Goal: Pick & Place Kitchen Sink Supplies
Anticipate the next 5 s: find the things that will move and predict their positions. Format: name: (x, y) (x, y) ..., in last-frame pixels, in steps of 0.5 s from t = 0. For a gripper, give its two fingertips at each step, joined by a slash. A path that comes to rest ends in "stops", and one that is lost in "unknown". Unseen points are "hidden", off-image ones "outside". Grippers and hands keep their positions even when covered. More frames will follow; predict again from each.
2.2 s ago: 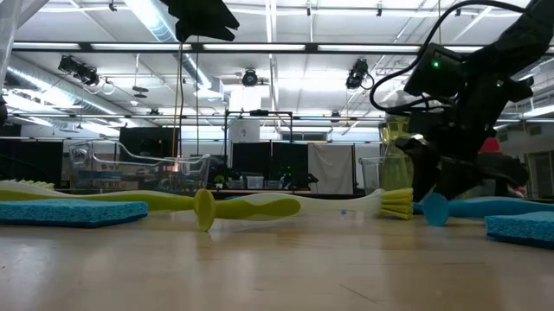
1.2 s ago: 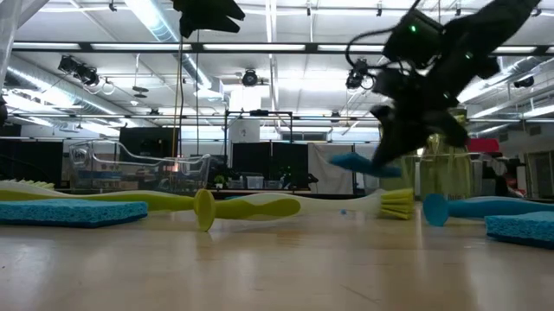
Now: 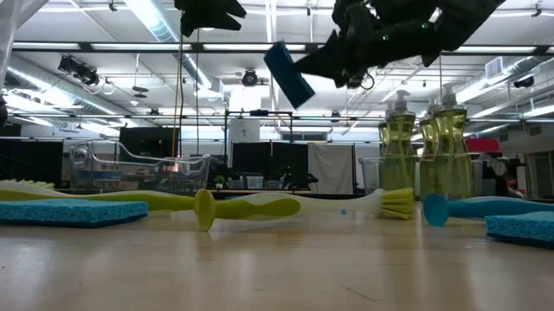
blue sponge: (288, 75) (290, 44) (293, 13) (291, 1) hidden hidden hidden hidden hidden hidden hidden
robot's left gripper: (241, 28)/(246, 15) outside outside outside outside outside outside outside outside outside outside
robot's right gripper: (292, 67)/(292, 67) (296, 4)/(296, 4) outside outside outside outside outside outside outside outside outside

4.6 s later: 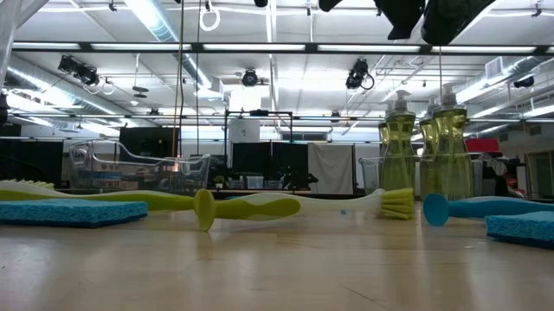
blue sponge: hidden hidden hidden hidden hidden (233, 24) (220, 45) (200, 80) (171, 111) (161, 132) (177, 192)
robot's left gripper: outside outside outside outside outside outside (224, 48)/(224, 47) (205, 79)/(206, 78) (179, 105)/(181, 105) (169, 127)/(172, 127) (161, 130)/(176, 126)
robot's right gripper: outside outside outside outside outside outside outside outside outside outside (289, 11)/(286, 25)

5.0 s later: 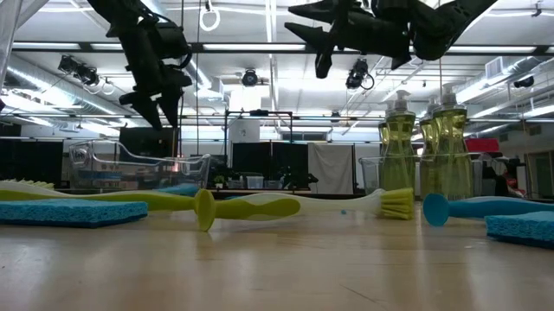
blue sponge: (532, 229) (532, 229) (532, 229) (532, 229) (532, 229) (532, 229) (532, 229) (527, 221) (506, 180) (485, 139) (397, 98)
robot's left gripper: (161, 130)/(176, 126) (200, 83)/(212, 71) (244, 31)/(250, 9) (247, 28)/(253, 6) stops
robot's right gripper: (289, 11)/(286, 25) (294, 3)/(289, 17) outside outside/(342, 17) (464, 58)/(438, 77) (523, 93)/(465, 117) (539, 190)/(477, 196) (551, 233)/(489, 234) (539, 234)/(534, 234) (509, 191)/(509, 191) (355, 102)/(355, 102)

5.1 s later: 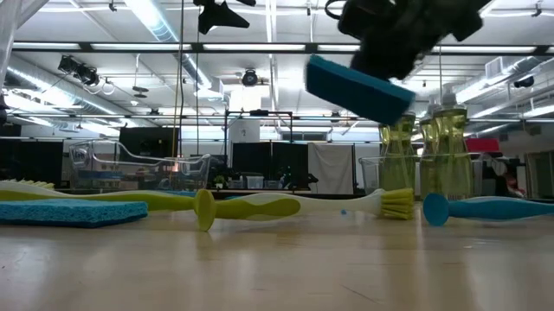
blue sponge: (359, 90) (299, 88) (300, 58) (300, 54) (300, 50) (300, 50) (300, 52) (294, 54) (253, 56) (197, 77) (169, 91)
robot's left gripper: (249, 25)/(255, 5) (248, 27)/(255, 6) (266, 35)/(275, 12) (278, 52)/(291, 25) (285, 63)/(301, 39) (290, 62)/(303, 45) (295, 55)/(298, 52) (290, 58)/(290, 58) (249, 59)/(250, 59) (193, 79)/(194, 79) (164, 91)/(165, 91)
robot's right gripper: (334, 95)/(334, 95) (297, 83)/(297, 83) (305, 54)/(305, 54) (310, 44)/(310, 44) (308, 40)/(308, 40) (307, 47)/(307, 47) (306, 47)/(307, 48) (300, 41)/(308, 49) (301, 31)/(315, 44) (300, 41)/(313, 53) (298, 40)/(310, 53)

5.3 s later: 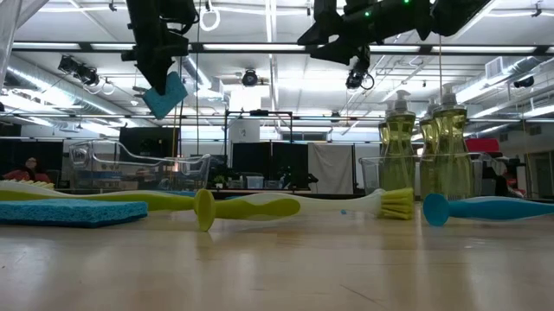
blue sponge: (164, 95) (165, 114) (155, 151) (151, 182) (151, 188) stops
robot's left gripper: (160, 94)/(161, 94) (162, 111)/(163, 111) (152, 118)/(156, 119) (147, 117)/(160, 120) (175, 107)/(188, 102) (222, 93)/(238, 78) (225, 126)/(245, 115) (231, 171)/(253, 166) (227, 186)/(250, 184) (233, 199)/(256, 198) (235, 204)/(252, 203)
robot's right gripper: (298, 43)/(310, 55) (298, 43)/(310, 55) (297, 42)/(308, 54) (297, 44)/(308, 56) (296, 71)/(307, 82) (295, 70)/(305, 82) (312, 53)/(319, 66) (333, 37)/(338, 52) (336, 45)/(341, 59) stops

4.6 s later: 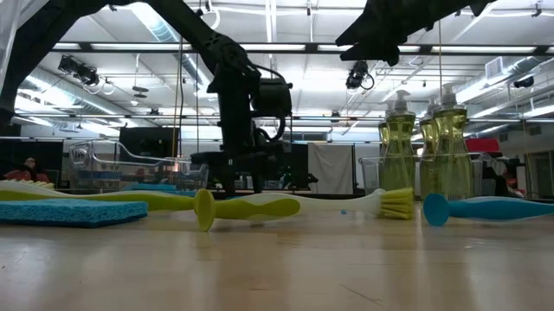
blue sponge: (242, 202) (242, 202) (242, 202) (242, 202) (243, 145) (206, 134) (159, 136) (130, 144) (117, 161) (112, 177) (112, 182)
robot's left gripper: (232, 202)/(256, 200) (236, 204)/(249, 203) (237, 204)/(242, 204) (235, 200)/(235, 200) (238, 143)/(238, 143) (203, 92)/(203, 92) (155, 113)/(155, 113) (126, 136)/(126, 136) (121, 140)/(122, 140) (122, 129)/(132, 136) (162, 92)/(175, 92)
robot's right gripper: (336, 45)/(340, 58) (335, 44)/(340, 58) (335, 44)/(340, 58) (332, 35)/(337, 50) (330, 28)/(334, 43) stops

